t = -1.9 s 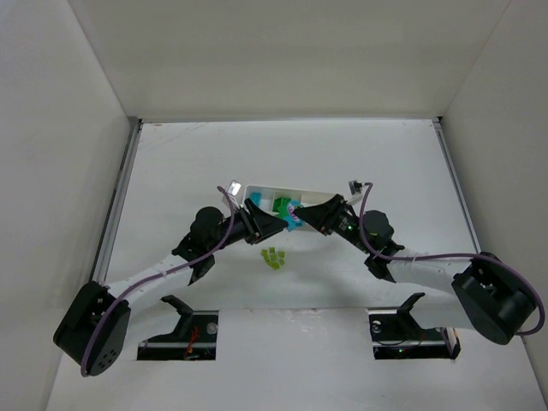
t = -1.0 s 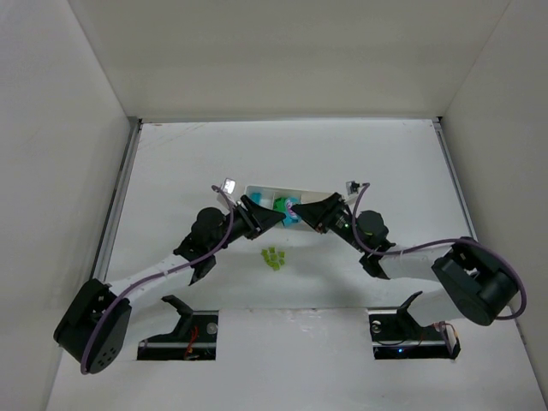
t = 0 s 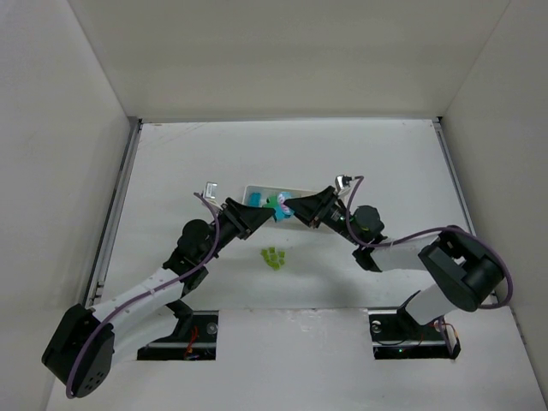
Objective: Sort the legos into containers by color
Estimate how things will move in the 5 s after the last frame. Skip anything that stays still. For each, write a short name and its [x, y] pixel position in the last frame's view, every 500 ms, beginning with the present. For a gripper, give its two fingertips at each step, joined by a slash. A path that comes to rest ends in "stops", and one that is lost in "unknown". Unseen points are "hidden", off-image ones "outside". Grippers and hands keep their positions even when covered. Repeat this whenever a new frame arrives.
teal oval lego with printed picture: [285, 203] [283, 204] [283, 204] [284, 204] [293, 200] [277, 197] [263, 200] [261, 201] [265, 202] stops
dark green lego: [272, 200] [270, 201] [269, 201] [270, 201] [269, 199] [251, 199] [239, 203] [239, 206] [250, 209] [268, 214] [274, 215]
dark green lego: [269, 206] [267, 207] [266, 207] [266, 207] [264, 206] [247, 205] [236, 209] [237, 212] [247, 215] [262, 220] [268, 221]
small teal lego: [278, 214] [277, 215] [276, 214] [275, 212] [274, 211] [257, 209] [245, 212] [245, 215] [255, 219] [271, 225] [277, 226]
robot's left gripper: [270, 212]/[274, 209] [273, 216]/[278, 213] [274, 216]/[279, 213] [274, 214]/[278, 212] [273, 213]/[277, 212] [252, 210]/[256, 208] [241, 216]/[247, 214] [242, 219]/[248, 217] [250, 221]/[255, 219] [275, 233]/[279, 233] [279, 229]/[282, 229]
robot's right gripper: [284, 202]/[284, 205] [283, 202]/[282, 206] [281, 204]/[281, 208] [282, 204]/[282, 208] [293, 198]/[293, 202] [266, 185]/[272, 188] [261, 199]/[269, 201] [255, 192]/[268, 194] [266, 193]/[282, 195] [280, 199]/[288, 200] [278, 212]/[280, 211]

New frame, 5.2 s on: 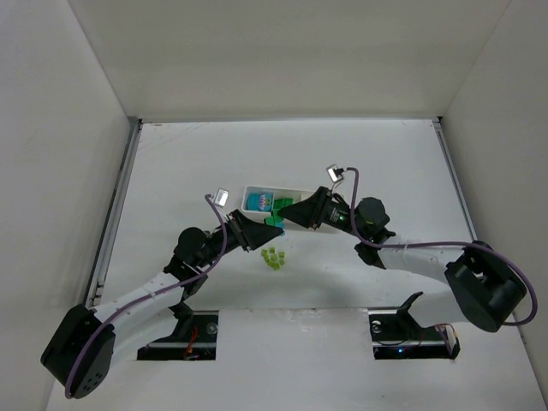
dark green lego: [277, 216] [277, 217] [285, 211] [286, 201] [283, 199] [287, 205] stops
dark green lego: [271, 221] [271, 221] [269, 220] [260, 212] [254, 205] [254, 205] [255, 205] [261, 214] [272, 228] [273, 230] [260, 214]
small teal lego: [279, 226] [280, 226] [279, 226] [270, 218] [264, 212] [265, 212] [265, 212] [271, 220] [281, 235] [282, 238] [270, 221]
robot's left gripper: [279, 228]/[282, 228] [280, 228]/[282, 228] [278, 226]/[280, 227] [269, 217]/[271, 217] [262, 212]/[265, 211] [263, 211]/[265, 210] [264, 209]/[266, 207] [269, 220]/[272, 219] [281, 235]/[283, 236] [281, 237]/[283, 238] [270, 220]/[272, 218]
robot's right gripper: [278, 212]/[279, 210] [275, 213]/[275, 213] [287, 205]/[287, 206] [286, 197]/[289, 199] [278, 194]/[285, 195] [279, 197]/[297, 199] [285, 200]/[296, 201] [278, 205]/[284, 208] [269, 215]/[276, 213] [268, 221]/[276, 217] [287, 221]/[295, 218]

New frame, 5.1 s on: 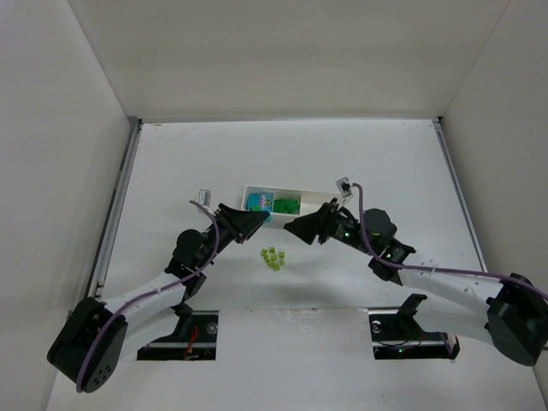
dark green lego: [256, 209] [261, 211] [264, 211] [266, 211] [267, 211] [269, 212] [272, 214] [272, 213] [272, 211] [272, 211] [250, 204]
small teal lego: [266, 217] [271, 217] [273, 216] [275, 216] [276, 214] [278, 213] [279, 211] [281, 210] [282, 210] [288, 208] [269, 202]
robot's left gripper: [267, 215]/[268, 212] [271, 217]/[271, 211] [273, 215]/[272, 208] [275, 216]/[274, 209] [276, 217]/[276, 209] [278, 221]/[277, 208] [274, 220]/[274, 207] [271, 217]/[273, 207] [272, 215]/[274, 208] [271, 213]/[273, 207] [245, 204]/[246, 198]
robot's right gripper: [284, 226]/[293, 221] [267, 226]/[284, 216] [266, 226]/[282, 216] [267, 225]/[278, 218] [268, 220]/[278, 214] [269, 217]/[276, 213] [275, 217]/[282, 214] [278, 216]/[284, 213] [278, 216]/[285, 212] [284, 214]/[291, 211] [269, 210]/[276, 208]

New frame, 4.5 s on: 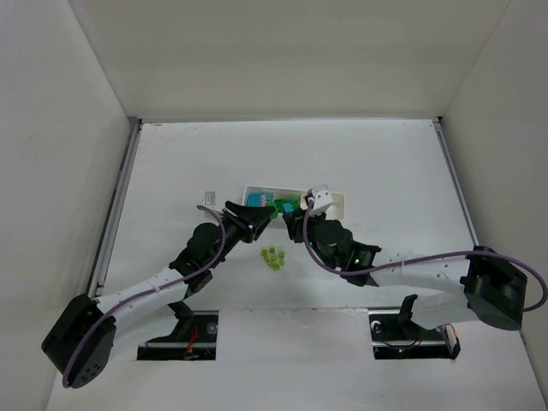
dark green lego: [272, 211] [249, 204] [238, 202] [239, 206] [258, 206] [282, 204] stops
small teal lego: [288, 208] [268, 201] [261, 198] hidden hidden hidden hidden hidden [265, 193] stops
robot's left gripper: [271, 213]/[273, 207] [245, 204]/[246, 198] [236, 207]/[239, 201] [236, 210]/[240, 204] [274, 205]/[281, 202] [278, 198]/[288, 196] [279, 199]/[289, 198] [277, 189]/[288, 188] [244, 224]/[250, 222] [254, 245]/[263, 244] [256, 252]/[264, 251]
robot's right gripper: [284, 214]/[291, 211] [269, 210]/[276, 208] [257, 197]/[264, 196] [254, 195]/[269, 193] [321, 193]/[326, 193] [327, 201]/[334, 202] [327, 198]/[336, 199] [320, 206]/[326, 206] [277, 251]/[290, 246] stops

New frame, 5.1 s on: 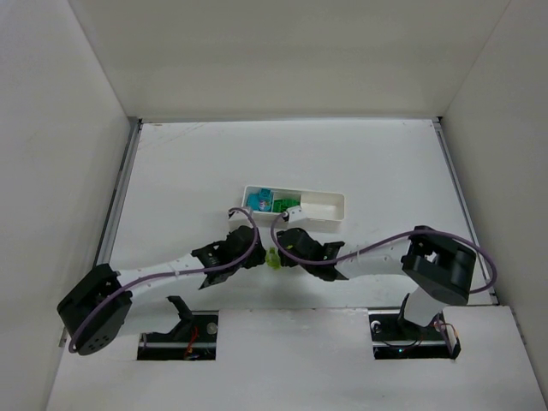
robot's left gripper: [256, 252]/[264, 251] [257, 253]/[266, 253] [256, 251]/[266, 251] [258, 249]/[268, 249] [263, 246]/[270, 247] [257, 239]/[263, 240] [299, 204]/[305, 204] [312, 208]/[323, 209] [278, 197]/[289, 197] [233, 229]/[243, 226] [247, 256]/[259, 255]
robot's right gripper: [279, 251]/[287, 249] [284, 250]/[288, 249] [318, 199]/[322, 200] [320, 199]/[332, 200] [307, 211]/[319, 211] [308, 222]/[324, 221] [321, 229]/[336, 230] [308, 249]/[322, 247] [278, 269]/[289, 265] [271, 269]/[276, 266] [298, 220]/[302, 219]

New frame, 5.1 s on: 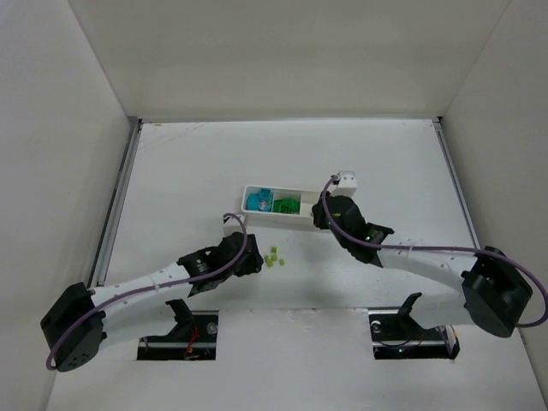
small lime lego: [270, 263] hidden hidden hidden hidden hidden hidden [331, 207] stops
robot's left gripper: [250, 260]/[262, 259] [259, 261]/[270, 261] [264, 263]/[275, 263] [267, 261]/[274, 261] [267, 259]/[272, 259] [266, 251]/[271, 251] [306, 205]/[311, 205] [315, 203]/[327, 204] [276, 203]/[287, 203] [229, 229]/[239, 226] [236, 245]/[247, 242]
robot's right gripper: [313, 208]/[317, 208] [317, 199]/[333, 200] [310, 203]/[325, 203] [307, 202]/[323, 202] [305, 205]/[321, 204] [315, 206]/[328, 205] [340, 226]/[346, 227] [324, 238]/[336, 238] [278, 257]/[292, 251] [268, 259]/[280, 253] [270, 254]/[274, 252]

